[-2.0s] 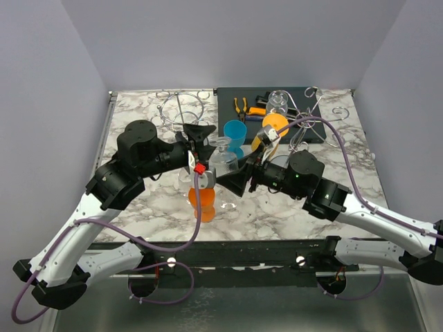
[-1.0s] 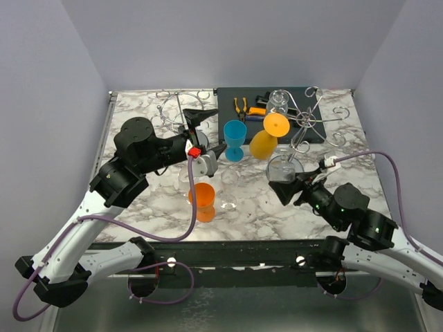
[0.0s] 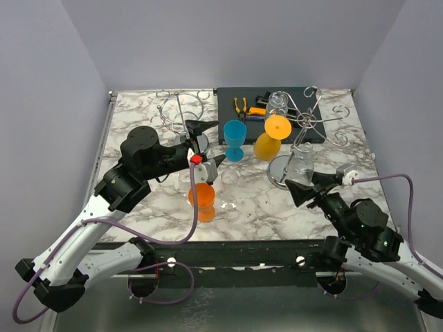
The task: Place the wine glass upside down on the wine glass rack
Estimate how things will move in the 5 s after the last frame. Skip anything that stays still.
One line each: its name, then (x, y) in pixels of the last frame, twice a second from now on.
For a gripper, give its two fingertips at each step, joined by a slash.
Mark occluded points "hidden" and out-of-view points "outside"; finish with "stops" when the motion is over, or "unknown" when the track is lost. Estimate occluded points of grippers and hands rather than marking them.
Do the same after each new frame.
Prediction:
clear ribbed goblet: (301, 163) (314, 159) (312, 156) (307, 152) (304, 151) (298, 150) (294, 150) (294, 152) (296, 156) stops
robot's right gripper: (289, 177)/(305, 170) (300, 168)/(319, 163) (299, 163)/(319, 160) (294, 159)/(314, 157) (292, 158)/(312, 156) (285, 156)/(305, 153) (281, 155)/(301, 151) (278, 160)/(297, 154) (282, 164)/(301, 158) (287, 166)/(305, 161) (283, 166)/(309, 161)

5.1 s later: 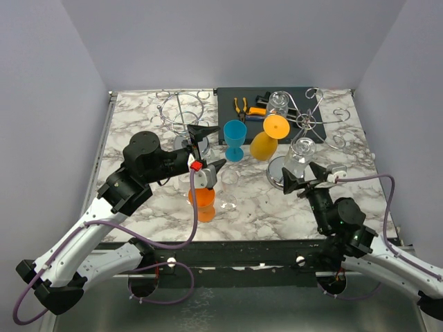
robot's left gripper: (221, 129)/(227, 160) (227, 122)/(235, 154) (237, 94)/(251, 124) (226, 95)/(244, 121) (249, 85)/(265, 111) (293, 103)/(302, 125) (305, 106)/(314, 121) (310, 108)/(317, 118) (307, 113)/(313, 120) (307, 112)/(311, 117) (306, 112)/(309, 117)
robot's right gripper: (284, 167)/(310, 162) (293, 171)/(316, 158) (258, 120)/(288, 112) (269, 63)/(301, 59) (323, 68)/(347, 73) (330, 90)/(348, 96) (330, 97)/(345, 103) (331, 104)/(343, 108) (333, 105)/(344, 108) (338, 113)/(343, 114) (333, 123)/(340, 125)

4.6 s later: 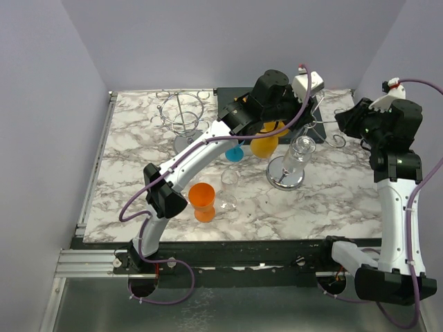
clear ribbed goblet: (298, 154) (296, 155) (296, 156) (295, 156) (294, 156) (289, 156) (279, 153) (273, 148) (269, 141) (266, 128) (265, 112)
chrome wine glass rack: (302, 137) (302, 137) (301, 138) (301, 138) (301, 138) (300, 140) (300, 141) (299, 141) (299, 141) (295, 138) (291, 132)
yellow wine glass: (268, 135) (266, 135) (266, 135) (267, 135) (266, 135) (265, 132) (267, 125) (270, 118) (274, 113) (283, 107) (293, 103)
robot's left gripper: (307, 112)/(311, 117) (305, 113)/(308, 118) (304, 113)/(307, 117) (304, 113)/(307, 117) (304, 113)/(307, 117) (303, 115)/(306, 119) (302, 118)/(304, 121) (303, 117)/(304, 120) (303, 116)/(304, 118) (300, 111)/(301, 113) (296, 103)/(297, 105)
robot's right gripper: (338, 115)/(341, 116) (334, 115)/(344, 118) (321, 96)/(337, 101) (312, 90)/(324, 94) (310, 92)/(313, 93) (316, 95)/(317, 96) (328, 104)/(329, 104) (335, 108)/(337, 109) (341, 115)/(343, 117) (342, 124)/(344, 126) (335, 129)/(337, 131)

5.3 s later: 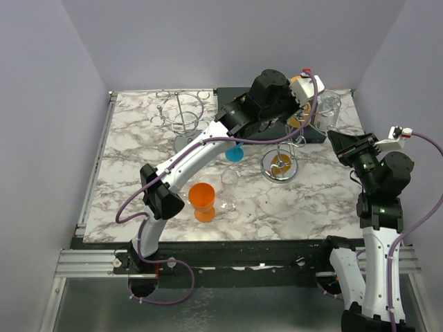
robot's left gripper: (296, 99)/(298, 101) (286, 86)/(296, 99) (266, 63)/(285, 83) (260, 73)/(282, 92) (220, 93)/(233, 89) (205, 110)/(215, 109) (189, 116)/(204, 124) (157, 119)/(184, 127) (156, 134)/(179, 141) (160, 142)/(180, 150) (164, 141)/(182, 149)
robot's right gripper: (330, 134)/(332, 136) (329, 130)/(335, 134) (331, 126)/(344, 131) (328, 113)/(347, 120) (321, 106)/(336, 109) (248, 93)/(266, 88) (217, 137)/(238, 126) (215, 171)/(232, 162) (230, 172)/(243, 167) (229, 175)/(241, 170) (225, 165)/(238, 159)

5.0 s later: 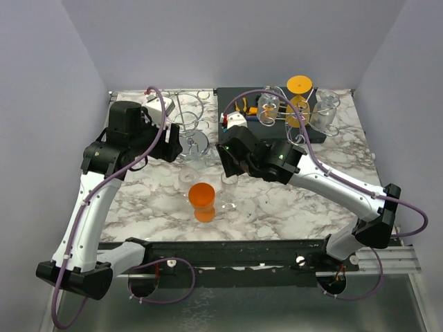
clear champagne flute: (228, 189) (228, 189) (228, 189) (230, 190) (229, 191) (232, 181) (237, 163) (237, 147) (233, 148) (227, 147) (225, 153)
robot's left gripper: (164, 141)/(182, 149) (166, 138)/(182, 145) (170, 142)/(181, 147) (170, 143)/(181, 149) (171, 144)/(182, 149) (173, 146)/(186, 153) (187, 151)/(203, 160) (195, 155)/(208, 161) (203, 152)/(204, 152) (195, 130)/(196, 130) (202, 124)/(203, 125)
robot's right gripper: (225, 165)/(238, 159) (211, 146)/(228, 139) (210, 157)/(224, 149) (224, 171)/(238, 165) (228, 178)/(240, 172) (237, 180)/(237, 180) (255, 155)/(257, 154) (261, 140)/(262, 140) (252, 142)/(253, 141) (254, 169)/(277, 156) (273, 179)/(295, 165)

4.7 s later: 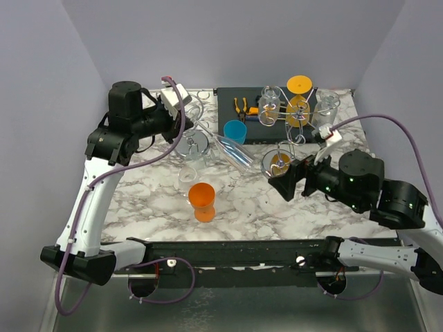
clear champagne flute: (225, 146) (224, 157) (224, 165) (226, 164) (244, 156) (260, 148) (273, 142) (274, 138) (267, 135) (263, 134) (261, 135)
robot's left gripper: (193, 122)/(193, 123) (208, 129)/(208, 130) (211, 137)/(212, 138) (215, 137)/(215, 137) (221, 127)/(221, 152) (222, 126)/(221, 155) (221, 127)/(221, 155) stops
robot's right gripper: (269, 178)/(292, 165) (264, 177)/(286, 161) (225, 192)/(240, 171) (218, 194)/(228, 178) (232, 180)/(243, 170) (252, 166)/(266, 161) (260, 160)/(274, 158) (260, 154)/(274, 152) (256, 152)/(270, 150) (250, 153)/(264, 149) (250, 154)/(263, 149)

